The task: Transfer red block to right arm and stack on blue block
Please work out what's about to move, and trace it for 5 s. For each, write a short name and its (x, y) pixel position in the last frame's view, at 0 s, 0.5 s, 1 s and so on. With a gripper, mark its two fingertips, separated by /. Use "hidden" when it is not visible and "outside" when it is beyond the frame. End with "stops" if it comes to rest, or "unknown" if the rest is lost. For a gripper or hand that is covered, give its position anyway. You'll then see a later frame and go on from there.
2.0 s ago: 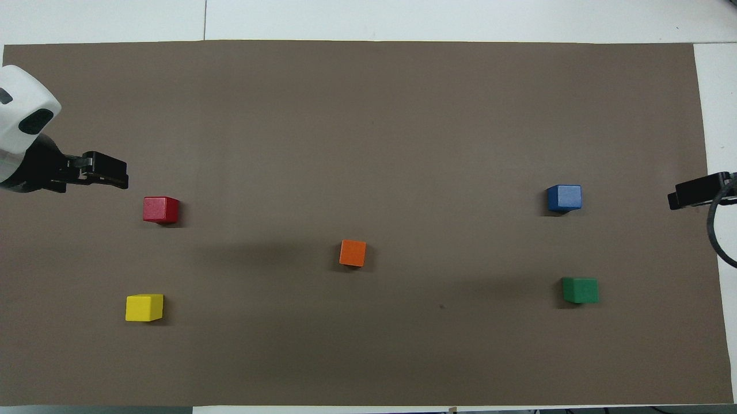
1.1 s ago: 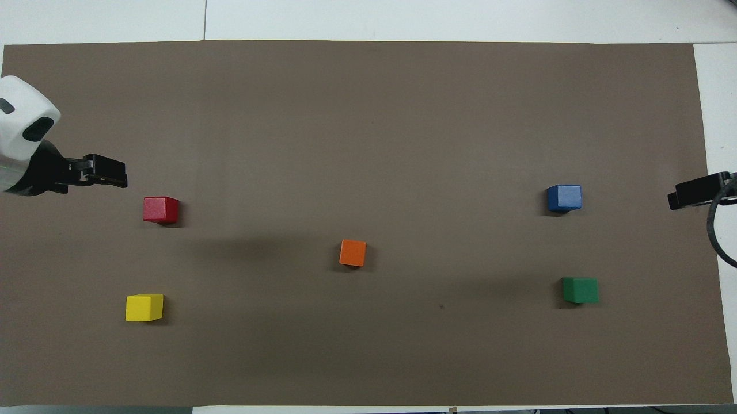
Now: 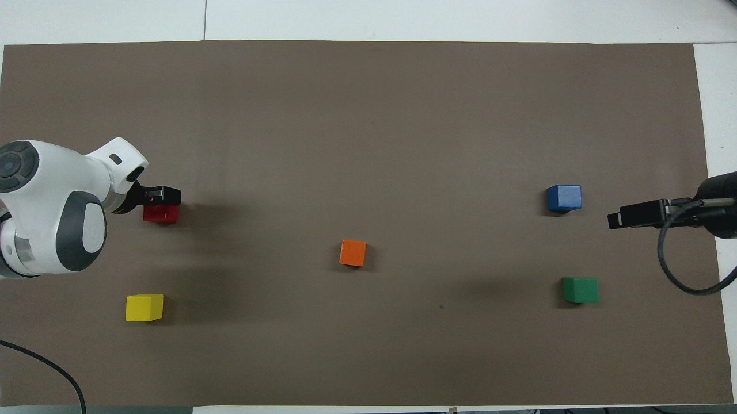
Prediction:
red block: (161, 209) (161, 209) (160, 205) (213, 214) (334, 247) (396, 265) (403, 297) (400, 308) (399, 311) stops
robot's left gripper: (172, 199)/(131, 201) (170, 206)/(147, 208) (173, 196)/(146, 205) (224, 196)/(207, 227) (353, 233)/(348, 275) (399, 242)/(403, 284) (407, 279)/(411, 319) (399, 287)/(403, 326) (400, 289)/(404, 328) (397, 295)/(401, 334) (389, 289)/(394, 358)
robot's right gripper: (660, 220)/(612, 221) (603, 222)/(581, 224) (551, 234)/(557, 237) (507, 250)/(535, 257) (456, 273)/(501, 286) (423, 286)/(476, 298) (394, 306)/(448, 312) (390, 306)/(446, 312) (385, 314)/(434, 320) (383, 322)/(417, 326) (383, 321)/(416, 325)

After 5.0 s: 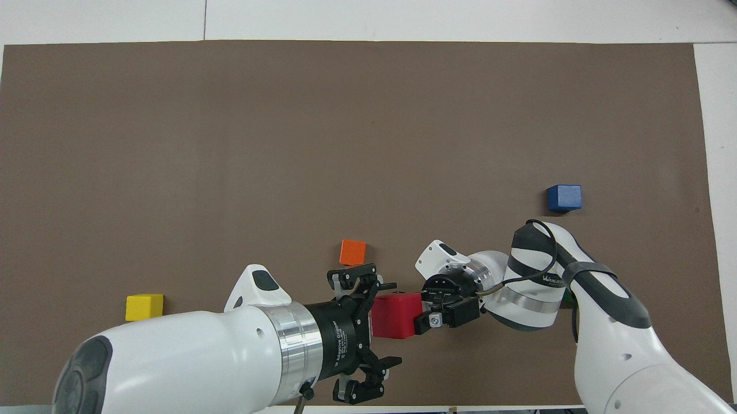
red block: (397, 315) (397, 307) (419, 252) (435, 234) (465, 239) (529, 243) (594, 234) (602, 219) (591, 210) (584, 201) (581, 198)
robot's left gripper: (391, 288)/(396, 357) (305, 246)/(304, 313) (214, 222)/(187, 272) (122, 215)/(64, 243) (97, 177)/(32, 194) (91, 181)/(25, 193) (111, 200)/(48, 209) (126, 182)/(65, 190) (132, 179)/(71, 185) (124, 175)/(61, 182) (122, 178)/(59, 185)
robot's right gripper: (383, 321)/(416, 325) (382, 317)/(416, 322) (406, 262)/(439, 263) (431, 230)/(452, 227) (462, 248)/(460, 252) (544, 249)/(522, 259) (624, 237)/(591, 247) (621, 223)/(588, 229) (609, 213)/(581, 216) (599, 201)/(572, 203) (594, 197)/(568, 199)

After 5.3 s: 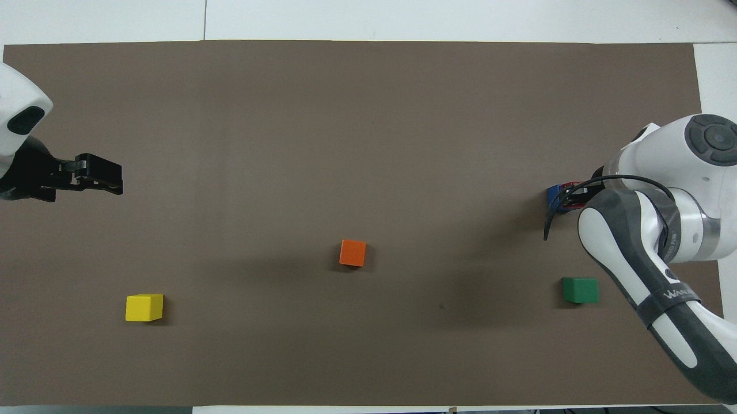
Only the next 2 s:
robot's right gripper: (593, 197)/(567, 200) (593, 197)/(564, 199) (608, 190)/(564, 193) (666, 157)/(611, 168) (718, 205)/(655, 216)

